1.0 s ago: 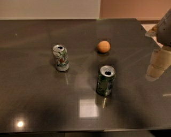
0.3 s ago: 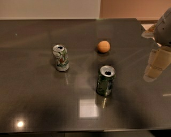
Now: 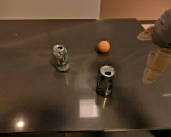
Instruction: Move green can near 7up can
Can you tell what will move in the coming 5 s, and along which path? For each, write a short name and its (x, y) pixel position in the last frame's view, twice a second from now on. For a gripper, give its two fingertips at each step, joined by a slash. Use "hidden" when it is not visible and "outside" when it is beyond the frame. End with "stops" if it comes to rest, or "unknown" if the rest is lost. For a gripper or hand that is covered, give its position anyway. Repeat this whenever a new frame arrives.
green soda can: (106, 81) (106, 81) (106, 81) (106, 81) (106, 81) (105, 81) (103, 82) (93, 75) (84, 67) (77, 65) (76, 65)
robot gripper: (138, 38)/(146, 82) (129, 42)/(141, 87) (121, 47)/(134, 93) (113, 53)/(125, 98) (108, 58)/(117, 101) (103, 65)/(109, 96) (99, 71)/(102, 89) (91, 64)/(92, 80) (82, 56)/(83, 72) (75, 54)/(75, 69) (74, 55)/(73, 69)

